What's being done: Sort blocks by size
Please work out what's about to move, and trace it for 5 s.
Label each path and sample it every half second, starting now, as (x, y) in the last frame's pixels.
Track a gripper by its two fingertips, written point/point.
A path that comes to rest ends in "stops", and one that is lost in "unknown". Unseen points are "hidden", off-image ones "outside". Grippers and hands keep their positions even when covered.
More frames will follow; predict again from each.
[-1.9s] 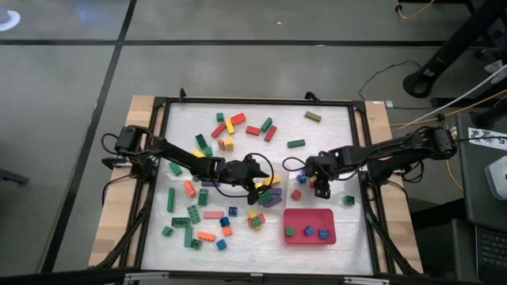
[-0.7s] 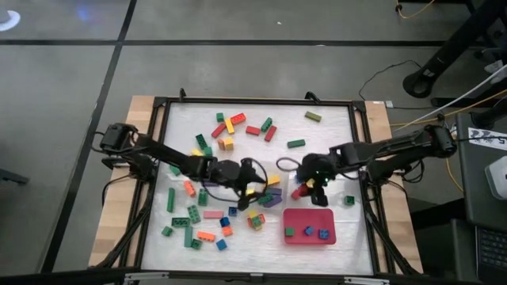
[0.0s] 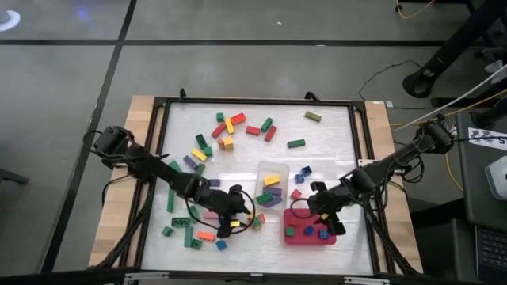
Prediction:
small red block: (302, 215) (300, 215) (296, 218) (292, 221) stops
dark blue square block: hidden hidden hidden (233, 211) hidden hidden hidden (299, 219) (299, 222) (298, 225) (298, 226)
robot's left gripper: (250, 215)/(247, 226) (238, 206)/(236, 216) (236, 204)/(235, 214) (236, 204)/(235, 214) (236, 203)/(236, 211) (240, 209)/(240, 211) (277, 211)/(276, 214) (301, 216)/(300, 221) (303, 210)/(300, 221) stops
robot's right gripper: (313, 223)/(310, 214) (315, 224)/(312, 215) (316, 225)/(313, 216) (316, 225)/(313, 216) (316, 225)/(313, 216) (316, 225)/(313, 216) (340, 203)/(341, 194) (352, 192)/(355, 184) (357, 194)/(360, 186) (357, 200)/(361, 189) (347, 206)/(349, 195)

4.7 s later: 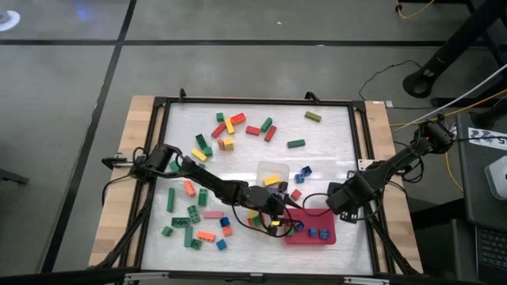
robot's left gripper: (302, 210)/(300, 221) (302, 210)/(300, 221) (302, 210)/(300, 221) (303, 209)/(301, 220) (299, 200)/(298, 211) (269, 169)/(270, 180) (242, 150)/(246, 159) (225, 134)/(230, 142) (219, 133)/(222, 142) (219, 138)/(216, 146) (222, 137)/(219, 146)
robot's right gripper: (347, 207)/(349, 196) (349, 206)/(351, 195) (347, 207)/(349, 196) (345, 208)/(346, 201) (344, 212)/(344, 205) (324, 224)/(322, 217) (315, 227)/(312, 217) stops

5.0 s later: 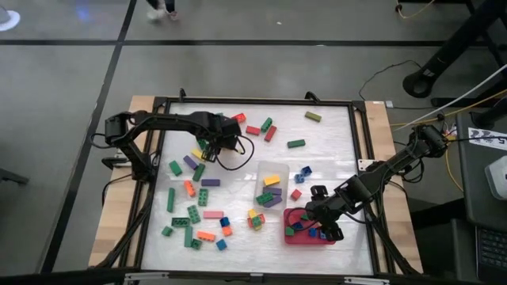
long orange block: hidden hidden (221, 144) (221, 144) (221, 144) hidden (243, 169) (270, 184) stops
robot's left gripper: (222, 137)/(219, 146) (223, 137)/(220, 145) (223, 137)/(220, 146) (223, 138)/(221, 145) (222, 141)/(222, 143) (215, 147)/(215, 148) (245, 165)/(245, 166) (266, 182)/(266, 185) (265, 177)/(265, 186) (266, 170)/(266, 179) (265, 162)/(266, 170)
robot's right gripper: (315, 229)/(311, 214) (315, 229)/(311, 214) (315, 229)/(311, 214) (315, 229)/(311, 214) (315, 229)/(311, 214) (315, 229)/(311, 214) (320, 223)/(315, 208) (318, 189)/(315, 174) (310, 177)/(307, 163) stops

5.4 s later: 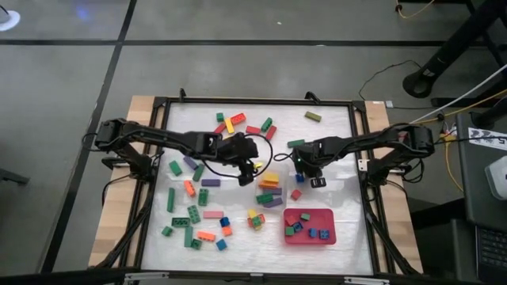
long yellow block: hidden hidden hidden hidden hidden hidden hidden hidden hidden (251, 151) (271, 181)
robot's left gripper: (258, 157)/(259, 165) (241, 143)/(244, 150) (236, 133)/(240, 139) (232, 135)/(235, 141) (228, 133)/(231, 141) (228, 133)/(231, 143) (229, 135)/(231, 145) (227, 137)/(229, 145) (228, 139)/(229, 144) (252, 155)/(254, 160) (271, 181)/(271, 188)
robot's right gripper: (308, 172)/(307, 167) (312, 174)/(311, 166) (314, 210)/(311, 202) (317, 227)/(313, 215) (317, 228)/(313, 215) (317, 228)/(313, 215) (317, 228)/(313, 215) (317, 228)/(313, 215) (313, 222)/(309, 209) (303, 196)/(301, 184) (302, 182)/(301, 171)

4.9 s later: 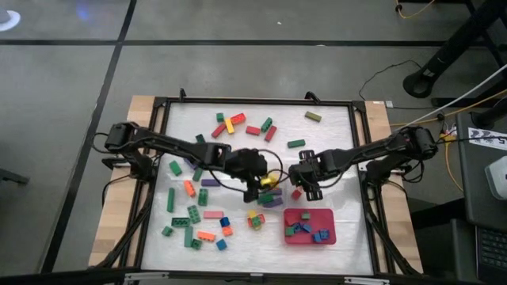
long yellow block: (271, 178) (273, 191) stops
robot's left gripper: (270, 178)/(270, 185) (271, 183)/(271, 193) (271, 182)/(271, 194) (269, 195)/(268, 207) (262, 213)/(261, 224) (248, 228)/(248, 239) (250, 220)/(252, 231) (250, 217)/(253, 228) (254, 217)/(258, 228) (255, 214)/(259, 224) (257, 216)/(259, 222)
robot's right gripper: (303, 183)/(302, 172) (302, 183)/(301, 172) (301, 183)/(300, 173) (299, 182)/(298, 176) (306, 182)/(305, 175) (314, 219)/(310, 210) (318, 227)/(315, 217) stops

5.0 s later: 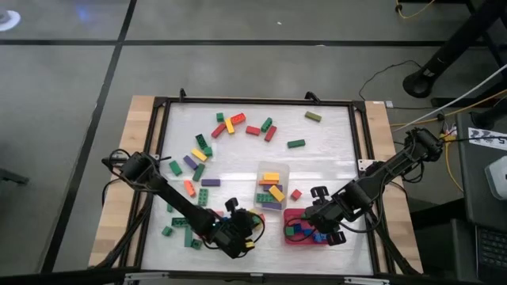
green square block: (256, 220) (278, 225) (292, 225) (298, 228) stops
long yellow block: (255, 219) hidden (255, 219) (255, 219) hidden hidden hidden hidden (269, 226) (277, 208) (280, 197)
robot's left gripper: (257, 216)/(259, 222) (280, 220)/(282, 227) (292, 218)/(292, 228) (285, 220)/(283, 232) (264, 219)/(258, 229) (260, 219)/(253, 227) (260, 219)/(253, 227) (259, 222)/(256, 225) (269, 226)/(266, 230) (280, 201)/(278, 206) (279, 191)/(277, 202)
robot's right gripper: (317, 227)/(314, 217) (315, 225)/(312, 215) (314, 224)/(312, 214) (314, 224)/(312, 214) (314, 224)/(312, 214) (314, 225)/(311, 215) (313, 226)/(310, 216) (313, 226)/(310, 216) (313, 226)/(310, 216) (311, 218)/(308, 208) (306, 186)/(304, 177)

